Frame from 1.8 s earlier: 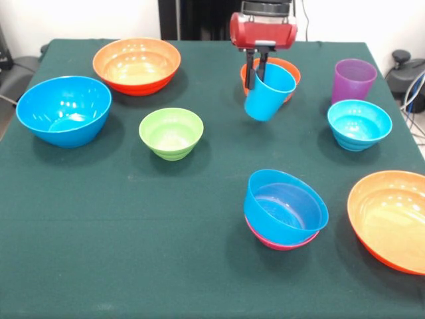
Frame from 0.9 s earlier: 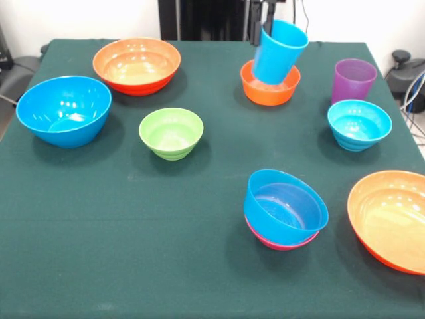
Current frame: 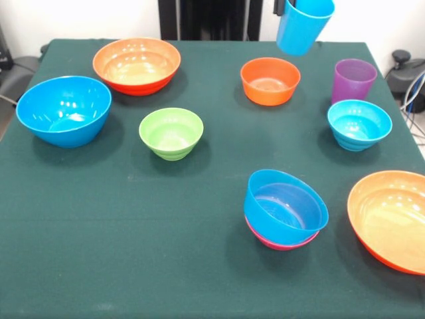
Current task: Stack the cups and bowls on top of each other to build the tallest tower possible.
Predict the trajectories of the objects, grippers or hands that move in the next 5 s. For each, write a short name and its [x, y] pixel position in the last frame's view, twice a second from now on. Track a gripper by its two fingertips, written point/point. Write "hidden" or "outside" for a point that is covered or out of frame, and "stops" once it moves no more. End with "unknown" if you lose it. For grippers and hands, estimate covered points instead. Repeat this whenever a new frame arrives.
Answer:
blue plastic cup: [305, 23] [301, 33] [299, 49] [297, 62] [298, 75] [300, 87] [304, 95] [303, 100] [301, 104] [299, 104] [300, 98]
gripper: [288, 15]/[288, 15] [286, 31]/[286, 31] [283, 48]/[283, 48] [281, 61]/[281, 61] [280, 75]/[280, 75] [283, 88]/[283, 88] [288, 97]/[288, 97] [287, 101]/[287, 101] [285, 105]/[285, 105] [281, 105]/[281, 105] [281, 101]/[281, 101]

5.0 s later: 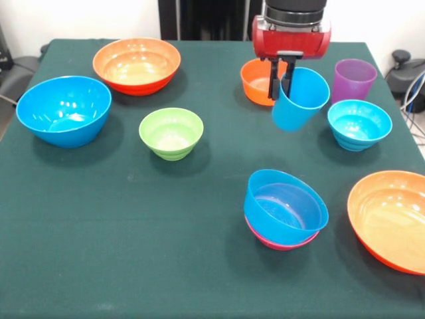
blue plastic cup: [300, 98] [306, 94] [308, 98] [324, 114] [332, 132] [324, 140] [319, 143] [309, 137] [300, 131] stops
gripper: [281, 101]/[281, 101] [288, 95]/[288, 95] [289, 98]/[289, 98] [301, 109]/[301, 109] [312, 128]/[312, 128] [306, 138]/[306, 138] [299, 142]/[299, 142] [292, 134]/[292, 134] [274, 122]/[274, 122] stops

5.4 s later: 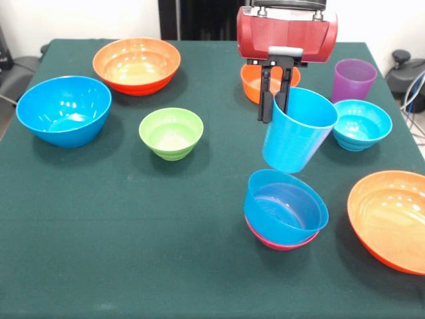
blue plastic cup: [299, 129] [302, 131] [305, 134] [309, 141] [306, 153] [304, 159] [304, 161] [306, 162] [303, 171] [301, 179] [303, 181]
gripper: [276, 122]/[276, 122] [277, 122]/[277, 122] [282, 126]/[282, 126] [286, 134]/[286, 134] [283, 148]/[283, 148] [280, 156]/[280, 156] [282, 158]/[282, 158] [285, 158]/[285, 158] [279, 168]/[279, 168] [279, 177]/[279, 177] [279, 178]/[279, 178]

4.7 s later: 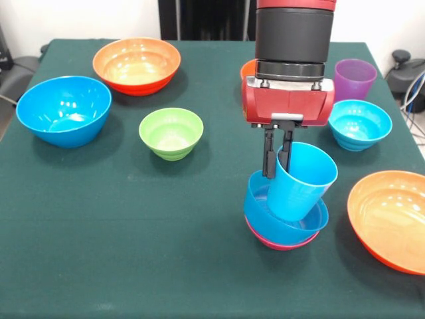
blue plastic cup: [301, 181] [303, 181] [302, 183] [294, 186] [294, 189] [296, 189] [292, 189] [292, 189] [293, 190] [300, 192] [308, 193]
gripper: [278, 178]/[278, 178] [280, 178]/[280, 178] [279, 180]/[279, 180] [269, 185]/[269, 185] [271, 188]/[271, 188] [271, 189]/[271, 189] [268, 189]/[268, 189] [268, 189]/[268, 189] [268, 190]/[268, 190] [276, 192]/[276, 192] [286, 194]/[286, 194]

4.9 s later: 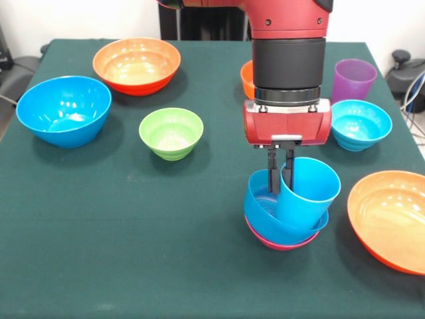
blue plastic cup: [307, 193] [310, 193] [311, 194] [307, 196] [303, 198] [303, 198] [306, 201] [308, 204] stops
gripper: [284, 193]/[284, 193] [290, 194]/[290, 194] [289, 195]/[289, 195] [280, 197]/[280, 197] [278, 198]/[278, 198] [278, 198]/[278, 198] [280, 200]/[280, 200] [283, 206]/[283, 206] stops

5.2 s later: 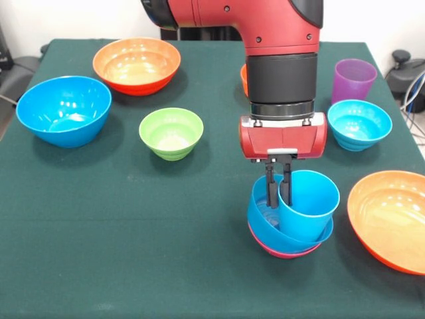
blue plastic cup: [308, 206] [318, 192] [330, 179] [320, 180] [307, 188] [303, 198] [297, 206] [296, 210] stops
translucent blue bowl: [290, 214] [295, 213] [303, 212] [303, 212] [302, 213] [297, 218] [285, 222] stops
pink bowl: [285, 231] [291, 229] [298, 228] [298, 228] [297, 228] [292, 230] [282, 234] stops
gripper: [282, 207]/[282, 207] [302, 187]/[302, 187] [311, 178]/[311, 178] [299, 178]/[299, 178] [282, 187]/[282, 187] [277, 197]/[277, 197] [271, 206]/[271, 206] [270, 208]/[270, 208] stops

